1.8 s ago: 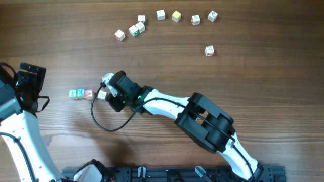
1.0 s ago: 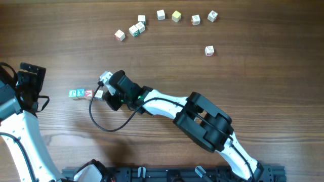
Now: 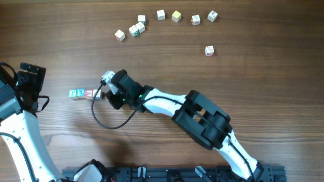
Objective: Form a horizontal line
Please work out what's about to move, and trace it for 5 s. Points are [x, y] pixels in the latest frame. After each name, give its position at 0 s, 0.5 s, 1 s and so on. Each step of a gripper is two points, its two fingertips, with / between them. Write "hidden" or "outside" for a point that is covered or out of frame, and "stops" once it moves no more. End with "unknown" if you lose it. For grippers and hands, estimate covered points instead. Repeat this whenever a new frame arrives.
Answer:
blue L block: hidden [120, 86] [119, 88] [117, 89] [116, 90] [116, 90] [114, 91] [109, 94] stops
robot's right gripper: [107, 95]/[107, 95] [112, 66]/[112, 66] [125, 79]/[125, 78] [122, 86]/[122, 86] [121, 90]/[121, 90] [121, 86]/[121, 86] [118, 89]/[118, 89] [114, 94]/[114, 94] [113, 93]/[113, 93] [112, 94]/[112, 94] [115, 93]/[115, 93]

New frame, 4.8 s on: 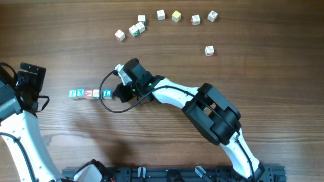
robot's left gripper: [33, 95]/[39, 68] [33, 95]/[39, 68] [33, 95]/[39, 68] [33, 95]/[39, 68] [33, 95]/[39, 68] [33, 95]/[39, 68] [33, 95]/[39, 68] [33, 83]/[41, 59] [44, 52]/[58, 33] [76, 45]/[76, 45] [72, 64]/[72, 64]
robot's right gripper: [114, 94]/[115, 94] [113, 94]/[113, 94] [111, 97]/[111, 97] [111, 94]/[111, 94] [110, 93]/[110, 93] [117, 96]/[117, 96] [120, 101]/[120, 101] [126, 102]/[126, 102] [151, 100]/[152, 100] [154, 100]/[155, 100] [154, 100]/[155, 100]

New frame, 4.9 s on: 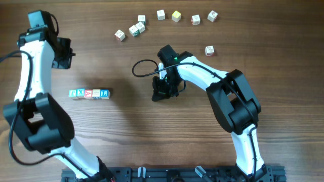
robot's left gripper: [70, 59]/[70, 59] [79, 74]/[79, 74] [84, 72]/[84, 72] [84, 69]/[84, 69] [83, 72]/[83, 72] [84, 77]/[84, 77] [85, 84]/[85, 84] [85, 87]/[85, 87] [85, 89]/[85, 89] [85, 89]/[85, 89] [82, 82]/[82, 82]

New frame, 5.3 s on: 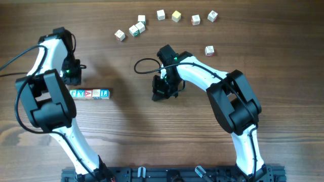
robot's left gripper: [77, 85]/[77, 85] [75, 88]/[75, 88] [75, 90]/[75, 90] [74, 85]/[74, 85] [64, 95]/[64, 95] [70, 93]/[70, 93] [71, 93]/[71, 93] [71, 94]/[71, 94] [65, 96]/[65, 95] [55, 84]/[55, 84] [68, 78]/[68, 78]

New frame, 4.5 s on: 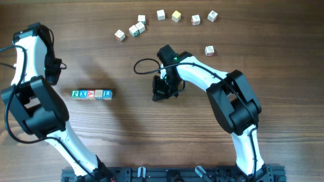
robot's left gripper: [55, 84]/[55, 84] [68, 78]/[68, 78] [66, 59]/[67, 59] [63, 58]/[63, 58] [88, 94]/[89, 94] [83, 94]/[117, 105] [83, 97]/[117, 107] stops
robot's right gripper: [155, 99]/[155, 99] [154, 98]/[156, 98] [143, 91]/[163, 95] [168, 69]/[194, 71] [217, 79]/[251, 84] [244, 94]/[277, 107] [246, 97]/[278, 111] [241, 100]/[274, 112] [247, 98]/[279, 112] [234, 87]/[261, 89] [237, 80]/[267, 71]

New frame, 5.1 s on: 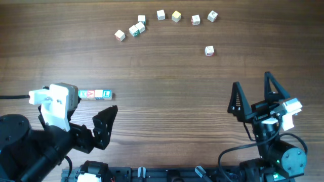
robot's left gripper: [82, 97]/[116, 107] [82, 97]/[116, 107] [82, 97]/[116, 107] [82, 97]/[116, 107] [82, 97]/[116, 107] [82, 97]/[116, 107] [82, 97]/[116, 107] [84, 96]/[118, 108] [87, 77]/[122, 92] [103, 94]/[131, 106] [95, 94]/[123, 100]
robot's right gripper: [236, 82]/[266, 72] [246, 95]/[280, 85] [241, 89]/[268, 85] [234, 92]/[260, 92] stops

